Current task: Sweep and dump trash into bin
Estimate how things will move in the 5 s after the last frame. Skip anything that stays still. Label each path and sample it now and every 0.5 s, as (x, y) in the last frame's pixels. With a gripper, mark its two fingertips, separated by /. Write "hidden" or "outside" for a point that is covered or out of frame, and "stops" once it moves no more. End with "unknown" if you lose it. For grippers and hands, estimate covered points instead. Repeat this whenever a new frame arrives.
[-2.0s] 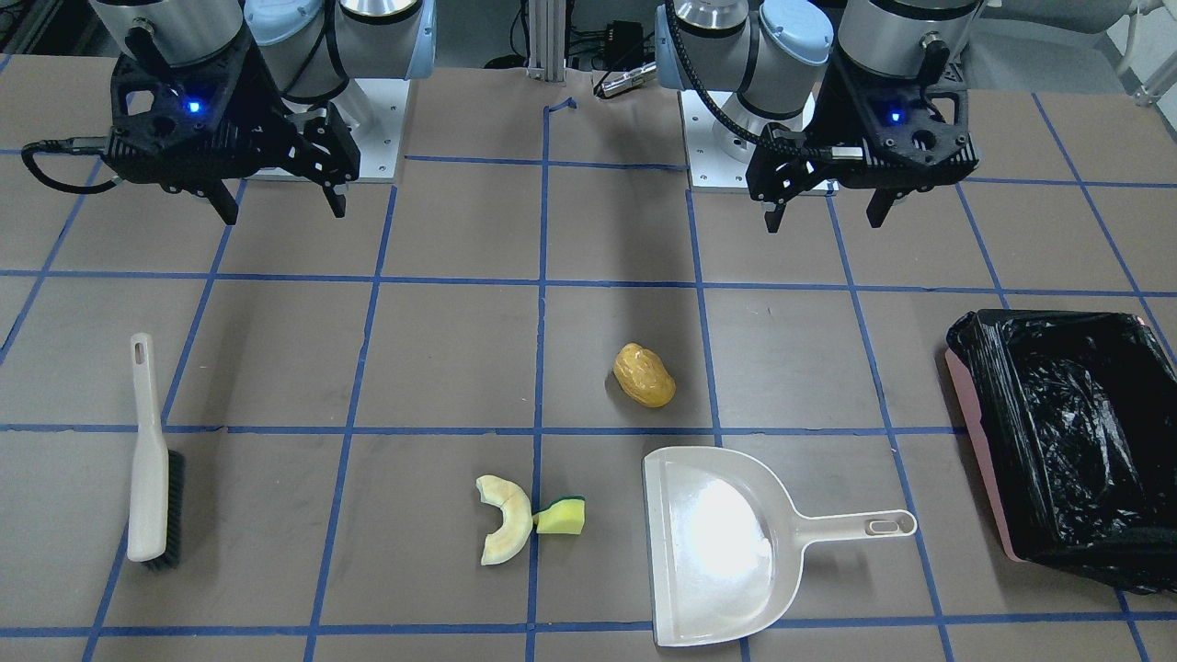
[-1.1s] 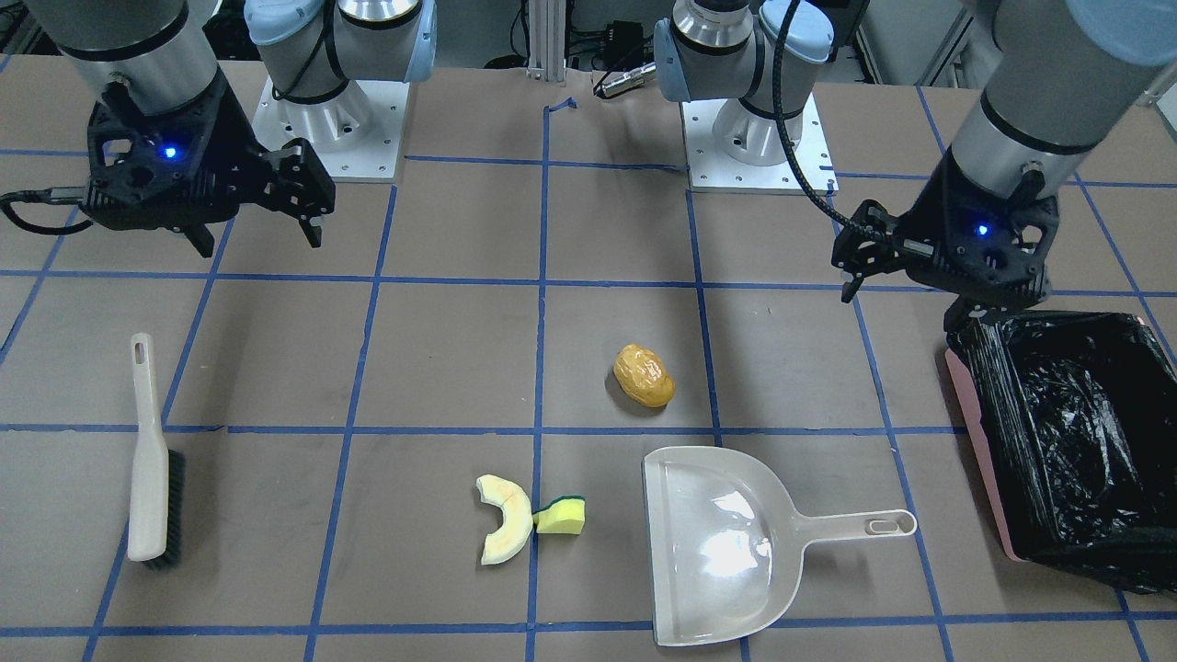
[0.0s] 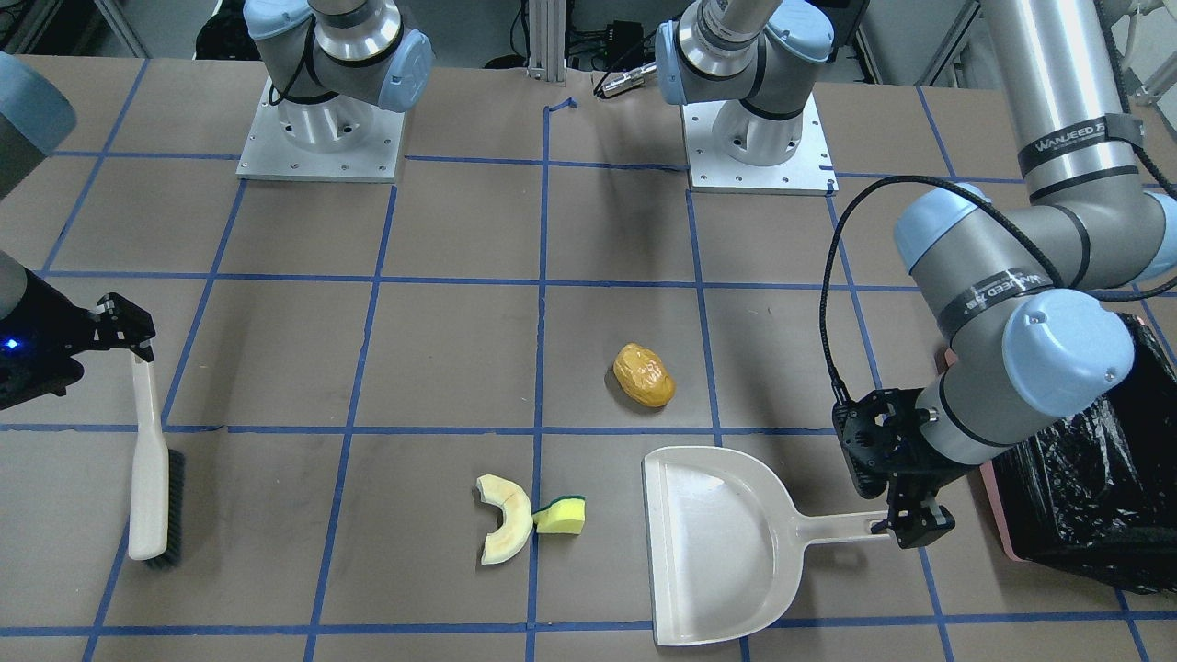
white hand brush: (151, 467) (151, 467) (151, 467) (154, 466) (162, 463) (195, 463) (254, 466) (313, 469) (362, 471) (402, 476) (443, 481)
robot's left gripper: (876, 528)/(848, 453) (870, 567)/(848, 494) (851, 566)/(832, 498) (832, 565)/(811, 499) (819, 569)/(798, 504) (804, 566)/(786, 505) (790, 543)/(786, 529) stops
robot's right gripper: (149, 357)/(67, 388) (166, 376)/(92, 407) (181, 369)/(112, 398) (179, 373)/(131, 393) (171, 379)/(150, 387) (180, 382)/(158, 385) (245, 387)/(227, 384) (355, 379)/(338, 379) (389, 378)/(372, 381) (426, 390)/(409, 391) (473, 397)/(456, 397)

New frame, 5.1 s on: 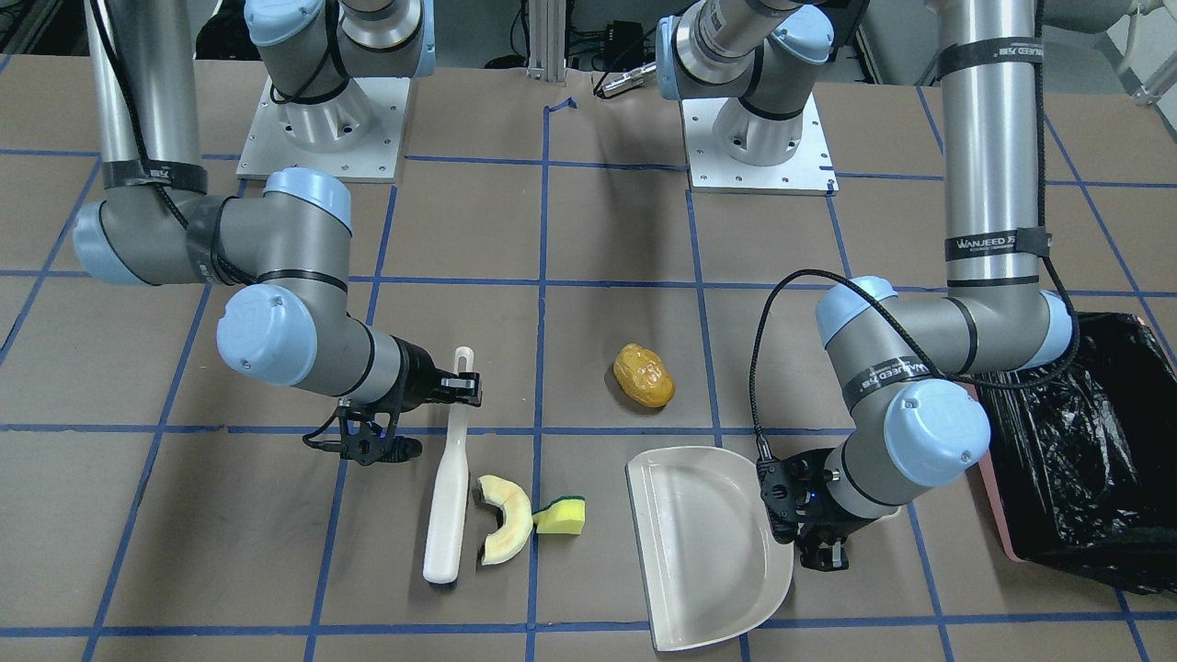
white hand brush: (449, 482) (525, 478) (601, 475) (629, 472) (603, 472) (576, 471) (552, 445) (534, 376) (555, 353) (596, 349) (634, 357)
white dustpan: (726, 544) (725, 545) (724, 546) (732, 541) (752, 530) (773, 520) (787, 491) (791, 432) (784, 409) (771, 403) (769, 403)
pale curved melon slice: (506, 519) (570, 519) (635, 520) (681, 517) (707, 509) (732, 501) (750, 475) (754, 417) (748, 396) stops
yellow-green sponge piece: (561, 517) (623, 512) (686, 507) (732, 501) (758, 496) (785, 491) (803, 466) (806, 408) (798, 385) (785, 379) (785, 379)
orange-brown potato: (644, 375) (644, 375) (644, 375) (644, 375) (644, 375) (644, 375) (644, 375) (644, 375) (644, 375) (644, 375) (673, 385)
robot's left gripper: (784, 536)/(782, 529) (785, 536)/(783, 529) (785, 536)/(783, 529) (779, 535)/(777, 528) (779, 534)/(777, 527) (805, 534)/(804, 526) (846, 498)/(845, 491) (844, 433)/(842, 427) (836, 406)/(834, 400) (823, 405)/(822, 399) (819, 406)/(818, 400)
robot's right gripper: (480, 398)/(463, 397) (569, 403)/(552, 401) (649, 398)/(632, 395) (698, 394)/(680, 390) (698, 397)/(679, 392) (656, 402)/(637, 397) (586, 369)/(567, 364) (563, 303)/(545, 299) (596, 263)/(579, 260) (619, 268)/(602, 268) (632, 288)/(614, 288)

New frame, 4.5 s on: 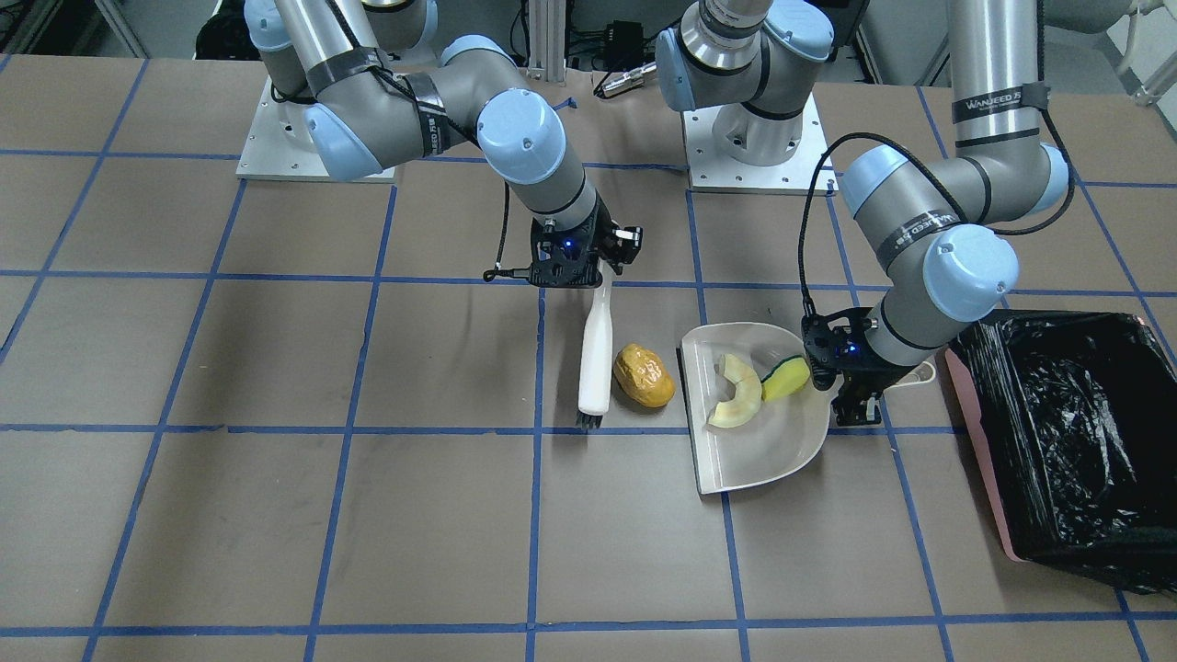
white hand brush: (596, 349) (634, 357) (672, 364) (710, 371) (703, 379) (619, 392) (463, 412) (325, 443) (201, 485) (155, 504) (122, 519)
white dustpan: (771, 403) (769, 403) (768, 404) (767, 404) (770, 409) (798, 415) (848, 422) (942, 413) (1075, 391) (1131, 354) (1172, 314)
pale curved melon slice: (738, 392) (743, 399) (748, 407) (753, 415) (760, 424) (787, 431) (836, 435) (928, 424) (1059, 399) (1121, 370) (1171, 340)
yellow-green sponge piece: (785, 379) (785, 379) (785, 380) (785, 381) (789, 384) (816, 386) (868, 385) (958, 370) (1082, 344) hidden hidden
orange-brown potato: (644, 375) (673, 385) (702, 394) (731, 404) (735, 416) (765, 428) (825, 437) (935, 433) (1089, 418) hidden hidden
robot's left gripper: (823, 405)/(822, 399) (819, 406)/(818, 400) (819, 406)/(817, 400) (819, 406)/(817, 400) (821, 410)/(819, 403) (833, 419)/(831, 413) (875, 423)/(872, 416) (983, 399)/(979, 392) (1118, 376)/(1113, 369) outside outside
robot's right gripper: (619, 268)/(602, 268) (632, 288)/(614, 288) (685, 283)/(667, 282) (738, 287)/(720, 286) (744, 292)/(726, 290) (701, 306)/(683, 302) (561, 324)/(541, 320) (350, 352)/(330, 349) (248, 388)/(228, 388) (199, 417)/(181, 418) (180, 425)/(163, 424)

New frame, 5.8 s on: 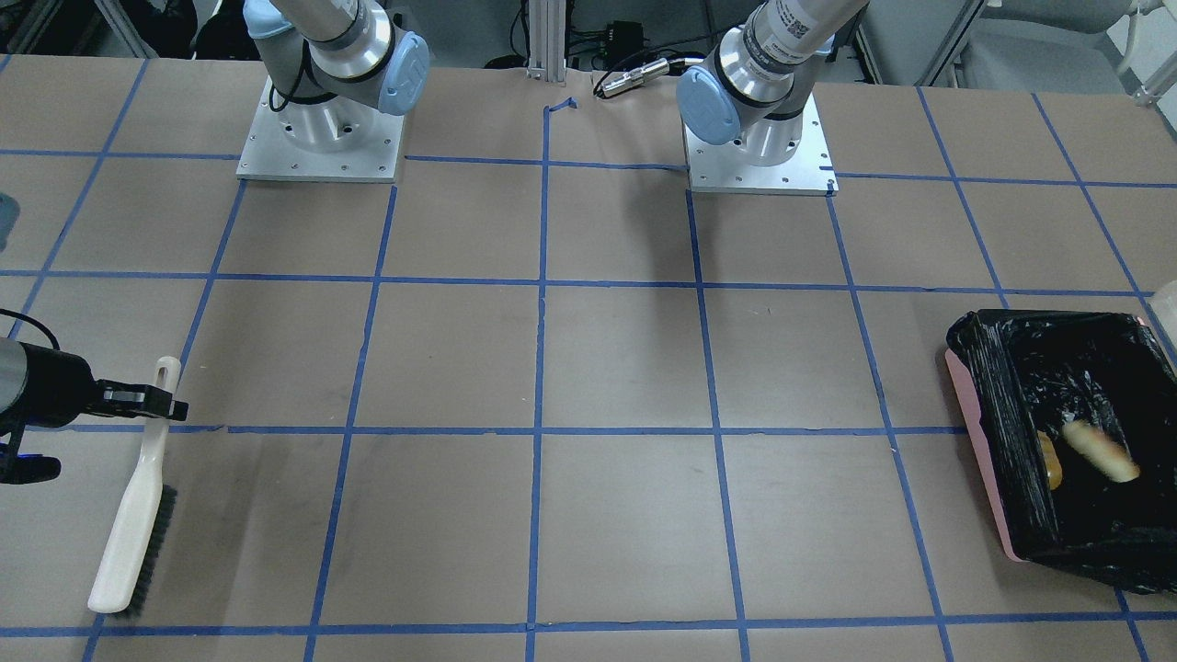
white dustpan: (1175, 316) (1175, 319) (1125, 360) (1037, 428) (950, 496) (837, 538) (786, 547) (769, 542) (760, 539) stops
pale curved melon slice: (1100, 451) (1083, 462) hidden hidden hidden (1076, 467) stops
robot's left gripper: outside outside outside outside (1041, 499)/(1037, 490) (885, 553)/(883, 545) (832, 555)/(831, 547) (820, 548)/(819, 540) (819, 556)/(815, 535) (836, 567)/(823, 509) (859, 520)/(820, 458)
robot's right gripper: (187, 413)/(170, 412) (183, 411)/(167, 410) (181, 413)/(165, 414) (181, 417)/(166, 417) (182, 417)/(166, 417) (190, 417)/(149, 416) (170, 419)/(123, 416) (102, 391)/(33, 382) (135, 357)/(44, 348) (285, 337)/(187, 332) (306, 299)/(206, 295)

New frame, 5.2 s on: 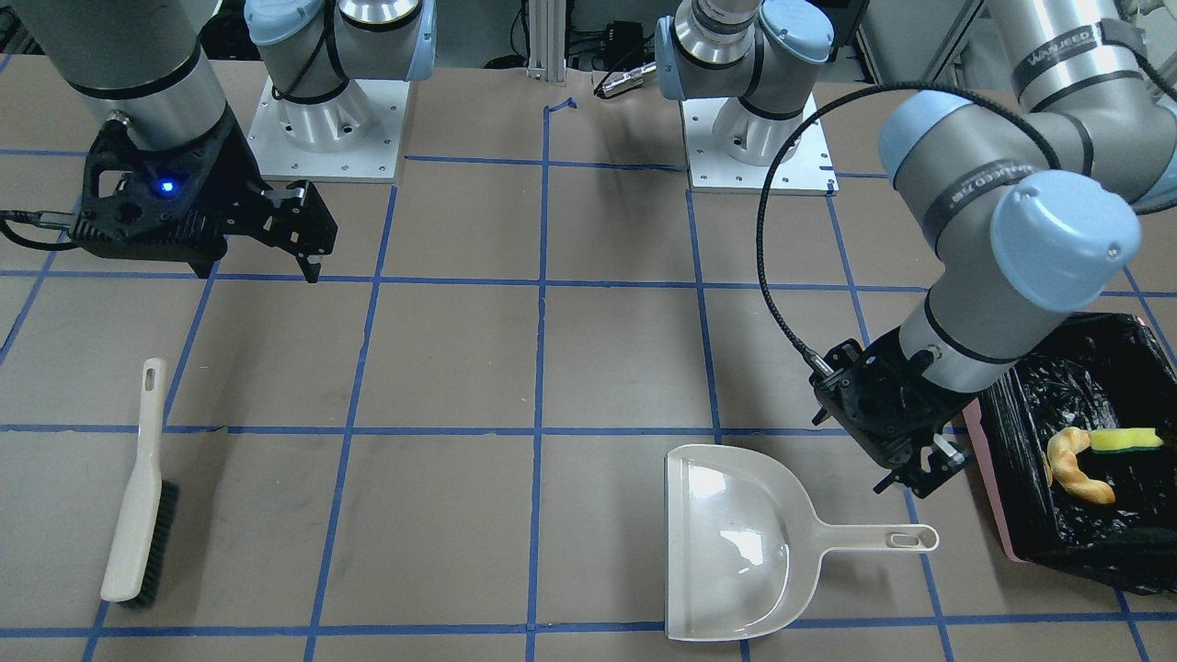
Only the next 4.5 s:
robot's left gripper: (873, 487)/(818, 425) (898, 379)/(814, 344) (889, 287)/(792, 267) (884, 279)/(788, 262) (879, 280)/(785, 266) (876, 286)/(783, 272) stops
robot's right gripper: (314, 277)/(215, 273) (315, 260)/(218, 259) stops

